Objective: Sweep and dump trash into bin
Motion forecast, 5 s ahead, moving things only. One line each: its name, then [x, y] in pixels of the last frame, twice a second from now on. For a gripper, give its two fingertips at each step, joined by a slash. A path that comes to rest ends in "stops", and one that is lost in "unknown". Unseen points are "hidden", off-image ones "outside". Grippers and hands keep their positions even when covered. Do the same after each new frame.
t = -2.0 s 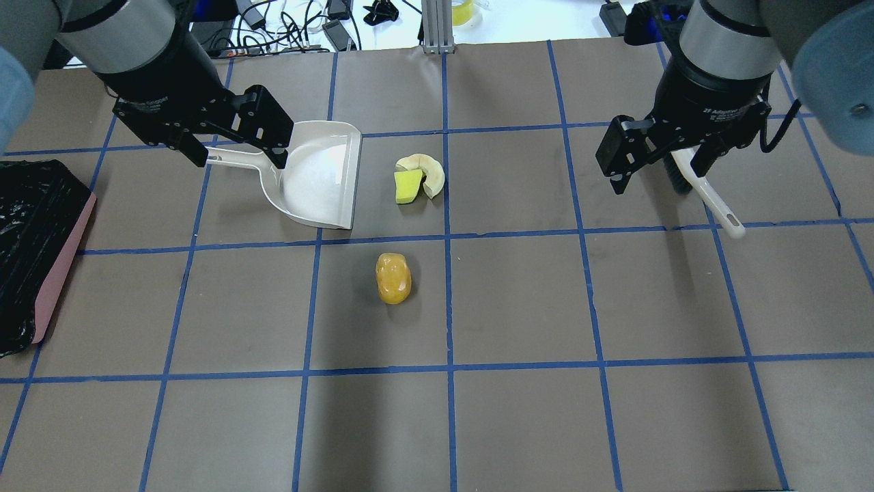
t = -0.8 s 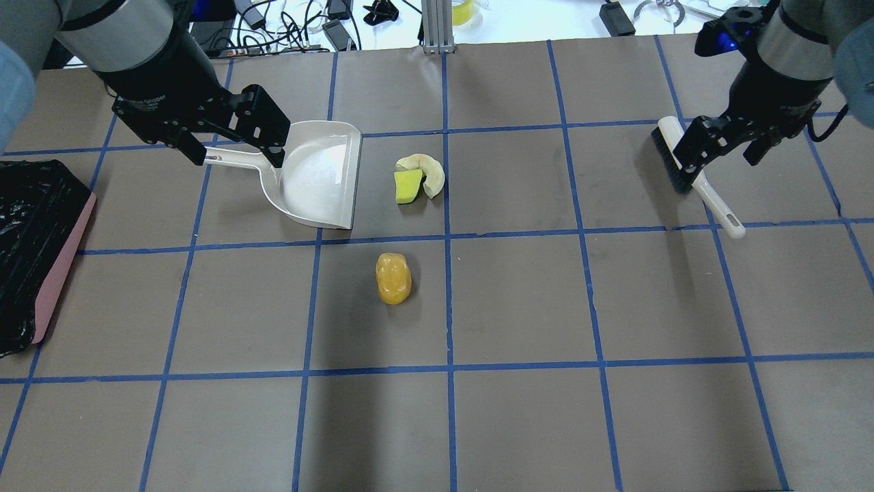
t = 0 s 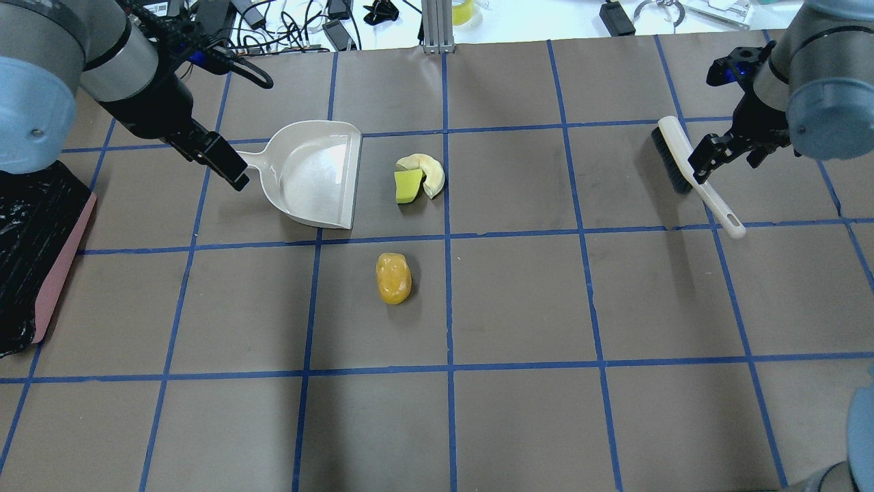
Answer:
white hand brush with black bristles: [694, 172] [694, 172] [694, 172] [694, 172] [691, 170] [670, 164] [600, 166] [531, 168] [493, 177] [469, 185] [446, 190]
robot's left gripper: [200, 159]/[245, 184] [204, 145]/[229, 182] [205, 135]/[218, 178] [211, 120]/[215, 167] [218, 111]/[212, 158] [218, 110]/[209, 155] [216, 124]/[213, 166] [224, 141]/[221, 182] [224, 139]/[222, 179] [224, 150]/[224, 179] [226, 163]/[226, 178]
robot's right gripper: [698, 180]/[748, 165] [695, 199]/[742, 186] [693, 215]/[736, 203] [707, 220]/[734, 213] [716, 219]/[730, 215] [692, 213]/[707, 211] [608, 216]/[623, 215] [531, 217]/[546, 217] [489, 229]/[504, 229] [467, 237]/[481, 237] [446, 244]/[460, 245]

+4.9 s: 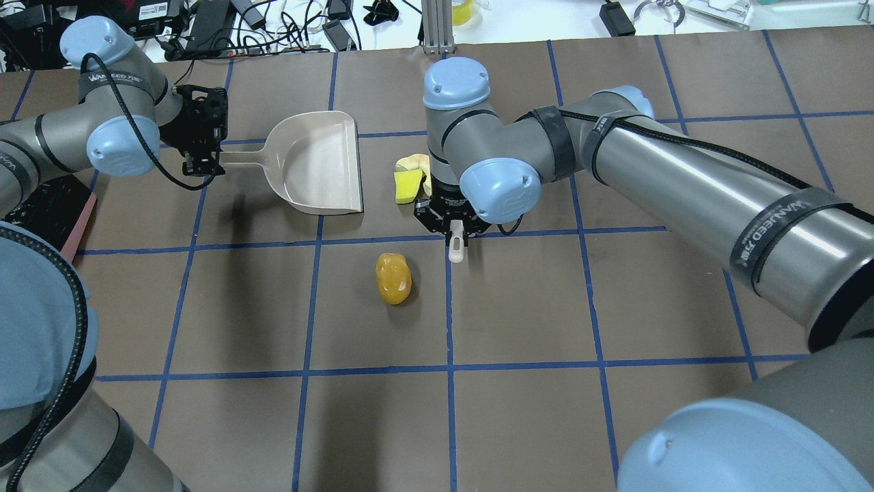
white hand brush with black bristles: [452, 190] [428, 191] [388, 190] [363, 184] [338, 179] [323, 170] [310, 161] [341, 160] [379, 161] [413, 173] [426, 198]
yellow and green sponge: [407, 186] [391, 185] [369, 184] hidden hidden hidden [339, 179] stops
pale curved banana-like piece: [423, 172] [405, 171] hidden hidden hidden hidden [382, 195] [382, 195] [382, 195] [386, 195] [391, 197]
robot's right gripper: [451, 243]/[465, 243] [431, 247]/[445, 248] [385, 239]/[399, 241] [338, 238]/[351, 242] [309, 224]/[323, 230] [293, 213]/[308, 219] [271, 202]/[285, 210] [302, 209]/[317, 215] [364, 213]/[379, 216] [413, 232]/[428, 233] [424, 256]/[439, 257]

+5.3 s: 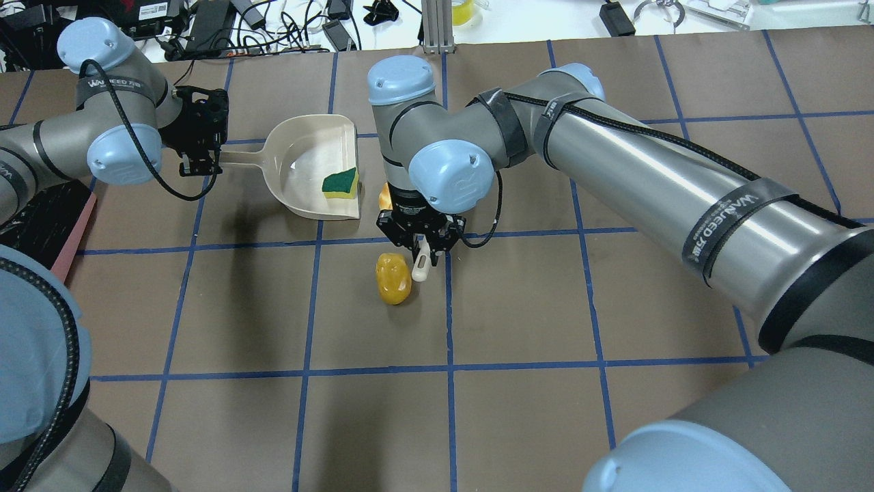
beige dustpan: [302, 165] [302, 166] [302, 167] [302, 167] [301, 168] [296, 176] [290, 185] [290, 214] [290, 242] [290, 253] [293, 258]
white hand brush with black bristles: [425, 208] [399, 199] [373, 191] [344, 183] [322, 174] [337, 168] [352, 161] [381, 196] [407, 244] [415, 275] [413, 297]
yellow and green sponge: [340, 183] hidden hidden hidden [324, 180] [313, 188] [301, 196] [299, 225] [301, 253] [301, 264] [303, 270]
pale curved banana-like piece: [391, 200] hidden hidden [348, 197] [331, 196] [325, 204] [319, 213] [322, 242] [326, 270] [327, 281] [330, 285]
robot's left gripper: [223, 160]/[222, 175] [223, 159]/[223, 175] [224, 160]/[223, 175] [224, 161]/[223, 176] [223, 160]/[223, 175] [222, 158]/[222, 173] [216, 160]/[214, 175] [207, 200]/[203, 216] [212, 235]/[209, 252] [206, 242]/[203, 259] [207, 248]/[205, 266]
robot's right gripper: [419, 261]/[434, 263] [388, 255]/[402, 259] [347, 237]/[361, 243] [305, 224]/[318, 231] [271, 206]/[284, 215] [247, 191]/[259, 201] [307, 213]/[321, 219] [365, 257]/[382, 260] [401, 306]/[420, 307] [411, 331]/[429, 332] [410, 347]/[427, 348]

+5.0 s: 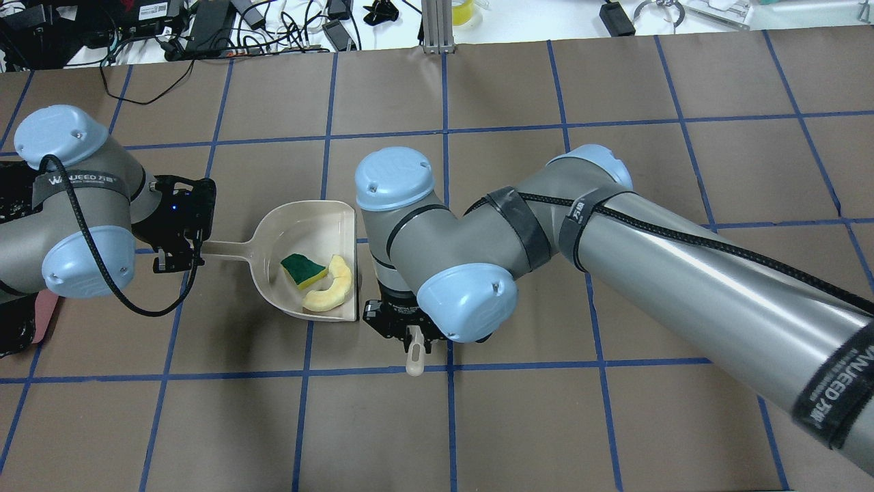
beige dustpan: [294, 258] [295, 261] [296, 263] [296, 263] [291, 258] [265, 242] [180, 213] [84, 194] [24, 180] [0, 175] hidden
white hand brush with black bristles: [412, 298] [385, 285] [351, 273] [327, 267] [334, 258] [365, 225] [446, 172] [539, 140] [625, 137] [677, 144] [697, 153]
yellow and green sponge: [303, 271] [293, 271] [285, 271] hidden hidden [256, 239] [173, 212] [77, 195] [27, 186] hidden hidden
pale curved banana-like piece: [330, 286] [317, 288] [310, 291] [311, 294] hidden [291, 270] [207, 239] [114, 217] [68, 205] hidden hidden
yellow-orange toy potato: hidden hidden hidden hidden hidden [280, 213] [211, 179] [109, 157] [56, 145] hidden hidden
robot's left gripper: [207, 248]/[205, 266] [208, 248]/[205, 266] [213, 253]/[210, 271] [212, 252]/[210, 269] [209, 248]/[206, 266] [181, 233]/[179, 250] [65, 215]/[61, 233] outside outside outside outside
robot's right gripper: [410, 348]/[427, 349] [397, 342]/[413, 344] [322, 317]/[337, 321] [296, 307]/[311, 312] [307, 308]/[321, 312] [353, 277]/[369, 280] [452, 228]/[470, 228] [546, 201]/[563, 199] [643, 187]/[659, 186] [688, 196]/[703, 194] [705, 203]/[720, 201]

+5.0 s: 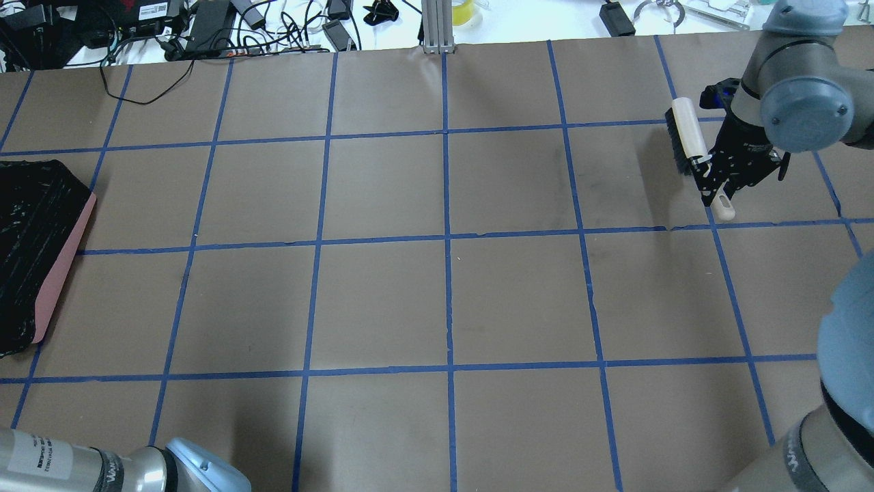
robot's right gripper: [706, 203]/[721, 202] [707, 212]/[722, 211] [701, 217]/[718, 216] [695, 214]/[729, 212] [696, 179]/[751, 176] [661, 152]/[719, 151] [629, 146]/[688, 145] [630, 147]/[690, 146] [631, 147]/[692, 146] [627, 147]/[688, 146] [623, 147]/[684, 146]

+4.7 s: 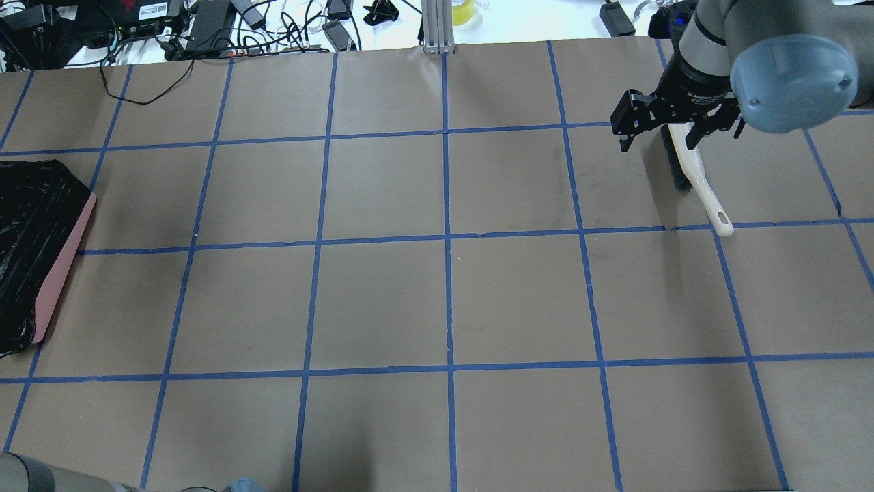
beige dustpan: hidden hidden hidden hidden hidden [0, 164] [57, 162] [193, 159] [277, 174] [304, 184] [310, 188]
robot's left gripper: outside outside outside outside outside outside outside [89, 135]/[84, 155] [191, 163]/[188, 179] [226, 172]/[223, 187] [232, 167]/[228, 182]
robot's right gripper: [625, 147]/[685, 146] [620, 147]/[681, 146] [602, 149]/[662, 149] [600, 154]/[660, 153] [600, 155]/[659, 154] [599, 155]/[659, 153] [600, 152]/[660, 151] [601, 149]/[662, 148] [616, 152]/[685, 151] [641, 155]/[721, 154] [641, 158]/[722, 157]

